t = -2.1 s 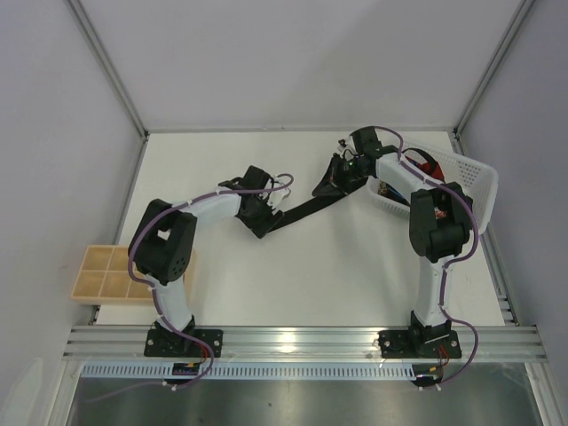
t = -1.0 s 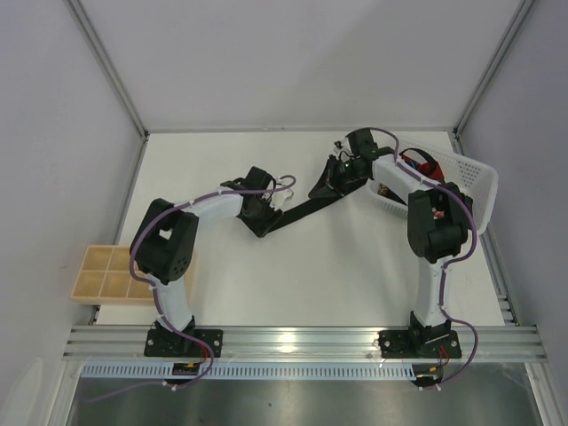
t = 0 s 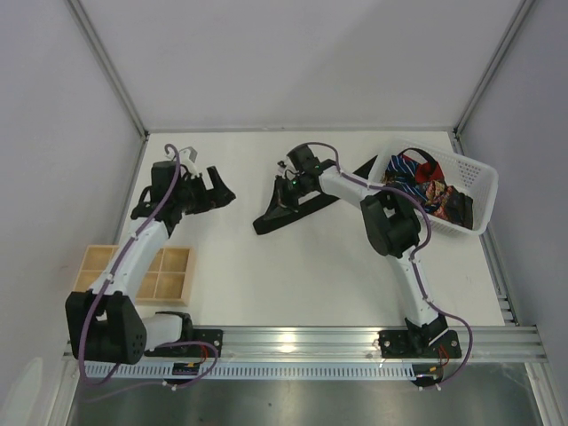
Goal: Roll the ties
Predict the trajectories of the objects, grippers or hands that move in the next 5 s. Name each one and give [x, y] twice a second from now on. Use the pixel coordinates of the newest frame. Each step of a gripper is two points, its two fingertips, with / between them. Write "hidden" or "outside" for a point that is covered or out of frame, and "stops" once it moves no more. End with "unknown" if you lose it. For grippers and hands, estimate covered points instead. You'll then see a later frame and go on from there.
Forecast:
black tie: [318, 201] [318, 201] [318, 201] [318, 201] [318, 201] [317, 202] [313, 206] [310, 210] stops
robot's left gripper: [210, 202]/[234, 196] [230, 220]/[247, 210] [250, 234]/[263, 222] [251, 234]/[263, 222] [256, 235]/[265, 225] [260, 228]/[262, 227] [254, 230]/[254, 229] [254, 232]/[255, 232] [265, 224]/[266, 224] [266, 229]/[266, 229] [270, 232]/[273, 230]
robot's right gripper: [266, 218]/[266, 218] [271, 219]/[271, 219] [275, 219]/[275, 219] [276, 221]/[276, 221] [276, 221]/[276, 221] [275, 222]/[275, 222] [265, 231]/[265, 231] [257, 238]/[257, 238] [260, 241]/[260, 241] [265, 240]/[265, 240] [289, 213]/[289, 213]

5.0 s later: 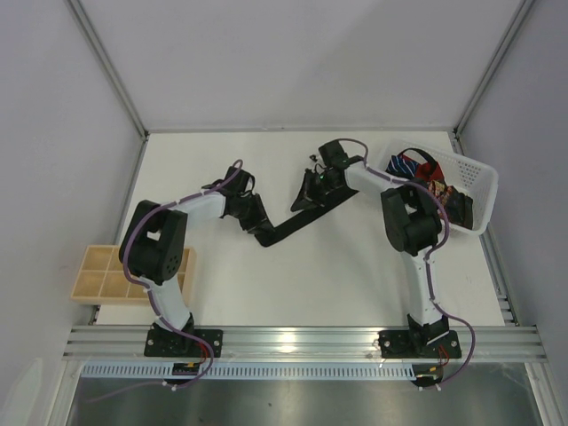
robot's left gripper: [269, 232]/[274, 230] [266, 231]/[282, 222] [259, 219]/[282, 212] [249, 224]/[273, 231] [253, 227]/[274, 242] [256, 229]/[274, 244] [262, 233]/[269, 240] [254, 230]/[270, 243] [255, 235]/[264, 242] [246, 222]/[268, 236] [234, 228]/[255, 222]
robot's right gripper: [292, 210]/[292, 210] [298, 208]/[298, 208] [298, 209]/[298, 209] [304, 214]/[304, 214] [305, 214]/[305, 214] [306, 215]/[306, 215] [306, 216]/[306, 216] [306, 215]/[306, 215] [305, 217]/[305, 217] [298, 213]/[298, 213] [270, 219]/[270, 219]

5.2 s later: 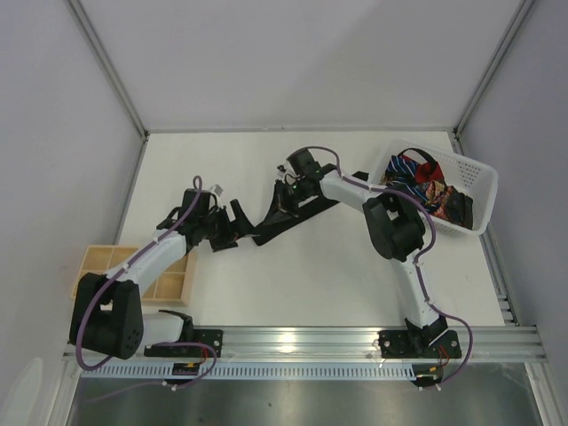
robot's left gripper: [237, 243]/[257, 232] [242, 238]/[260, 225] [247, 243]/[261, 230] [252, 242]/[263, 230] [258, 236]/[265, 228] [262, 231]/[263, 230] [260, 233]/[261, 231] [263, 231]/[265, 229] [270, 228]/[272, 226] [275, 225]/[277, 224] [276, 225]/[279, 223]
robot's right gripper: [266, 223]/[266, 223] [267, 227]/[267, 227] [272, 228]/[272, 228] [274, 230]/[274, 230] [273, 227]/[273, 227] [272, 226]/[272, 226] [267, 234]/[267, 234] [266, 234]/[266, 234] [269, 234]/[269, 234] [274, 231]/[274, 231] [281, 230]/[281, 230]

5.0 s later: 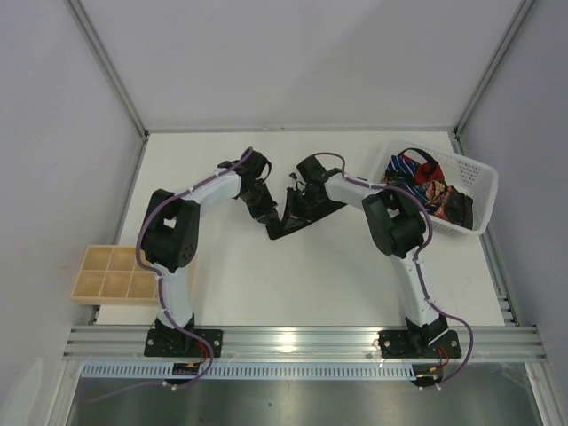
robot's left gripper: [277, 225]/[279, 223] [276, 222]/[278, 221] [280, 222]/[282, 221] [282, 224]/[284, 223] [283, 224]/[294, 218] [287, 222]/[303, 213] [288, 212]/[303, 202] [271, 197]/[289, 189] [262, 199]/[283, 199] [264, 201]/[287, 206] [266, 202]/[288, 213]
robot's right gripper: [280, 230]/[280, 230] [279, 234]/[279, 234] [287, 231]/[287, 231] [304, 221]/[304, 221] [302, 224]/[302, 224] [306, 221]/[306, 221] [304, 214]/[304, 214] [287, 208]/[287, 208] [293, 213]/[293, 213] [297, 217]/[297, 217] [292, 222]/[292, 222]

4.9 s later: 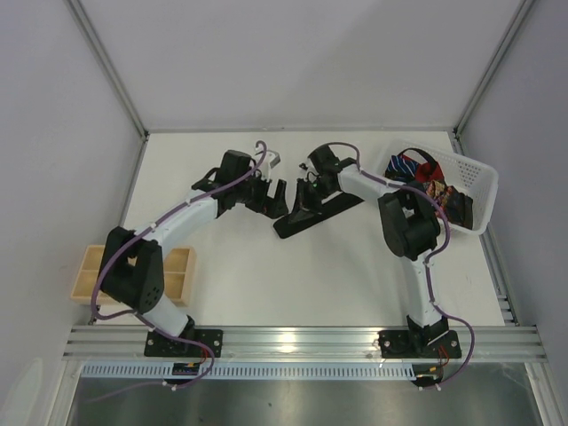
robot's left gripper: [265, 201]/[287, 211] [288, 210]/[307, 228] [284, 211]/[302, 230] [282, 222]/[298, 241] [283, 225]/[293, 237] [284, 227]/[289, 232] [275, 223]/[287, 236] [273, 224]/[287, 239] [238, 188]/[263, 198] [244, 209]/[261, 202] [266, 228]/[278, 219]
robot's right gripper: [291, 222]/[291, 222] [299, 220]/[299, 220] [322, 202]/[322, 202] [335, 202]/[335, 202] [334, 202]/[334, 202] [330, 204]/[330, 204] [324, 205]/[324, 205] [319, 206]/[319, 206] [311, 207]/[311, 207] [291, 218]/[291, 218] [294, 222]/[294, 222]

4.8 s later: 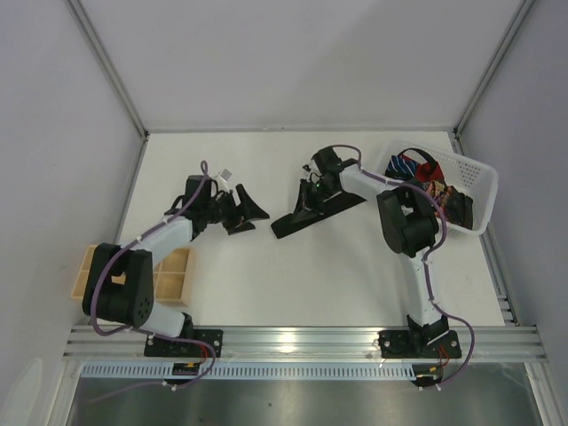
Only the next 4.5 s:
robot's left gripper: [255, 225]/[268, 216] [271, 233]/[282, 223] [273, 232]/[285, 222] [280, 229]/[290, 219] [281, 230]/[285, 227] [268, 235]/[271, 233] [270, 233]/[276, 230] [279, 227]/[287, 223] [287, 227]/[300, 221] [286, 224]/[303, 216]
robot's right gripper: [292, 222]/[292, 222] [297, 220]/[297, 220] [298, 218]/[298, 218] [298, 218]/[298, 218] [293, 222]/[293, 222] [275, 233]/[275, 233] [275, 234]/[275, 234] [282, 233]/[282, 233] [304, 214]/[304, 214] [310, 215]/[310, 215]

